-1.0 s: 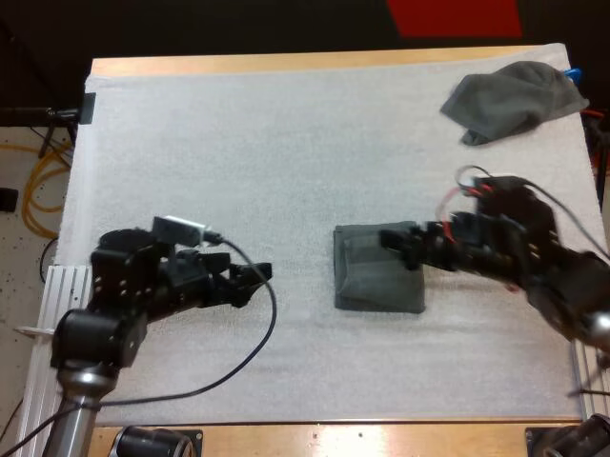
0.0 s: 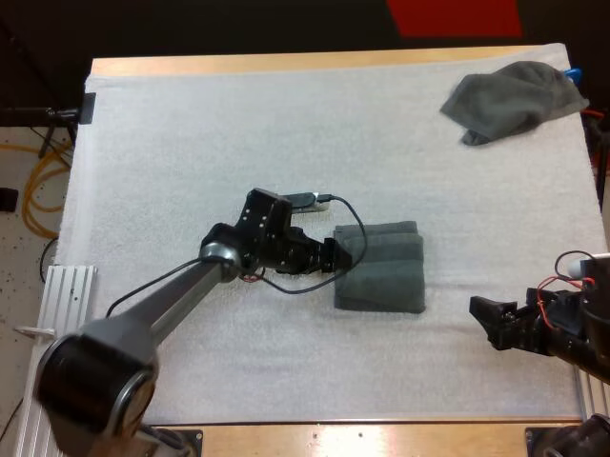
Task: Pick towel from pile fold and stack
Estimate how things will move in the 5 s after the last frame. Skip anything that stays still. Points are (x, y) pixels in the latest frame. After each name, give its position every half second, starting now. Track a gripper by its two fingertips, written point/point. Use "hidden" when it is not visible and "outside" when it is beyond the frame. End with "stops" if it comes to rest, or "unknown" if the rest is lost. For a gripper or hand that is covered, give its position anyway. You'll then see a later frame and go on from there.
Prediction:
folded dark gray towel: (378, 268) (334, 263) (289, 258) (244, 253) (209, 252) (174, 251) (167, 250) stops
robot's left gripper: (324, 261)/(358, 254) (356, 275)/(391, 272) (368, 279)/(369, 279) (232, 244)/(233, 244) (151, 242)/(154, 242) (88, 228)/(130, 236) (99, 197)/(149, 193) (122, 216)/(173, 216) (130, 237)/(183, 243) (120, 245)/(175, 252) (84, 318)/(147, 331)
robot's right gripper: (471, 307)/(524, 283) (472, 306)/(526, 282) (472, 305)/(526, 283) (471, 302)/(524, 279) (471, 302)/(524, 279) (471, 302)/(524, 279) (471, 302)/(524, 279) (458, 285)/(511, 260) (497, 246)/(556, 230) (568, 265)/outside (596, 340)/outside

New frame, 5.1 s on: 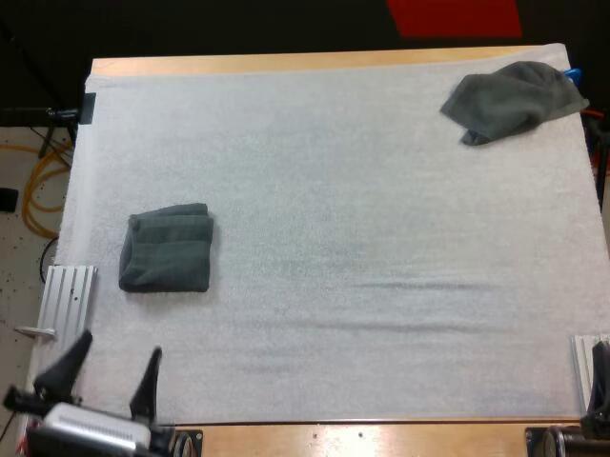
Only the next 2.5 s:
robot's left gripper: (86, 338)/(148, 352) (94, 398)/(152, 406) (100, 339)/(157, 345) (126, 326)/(176, 327) stops
robot's right gripper: (597, 348)/outside (580, 359)/outside (568, 323)/outside (554, 317)/outside stops

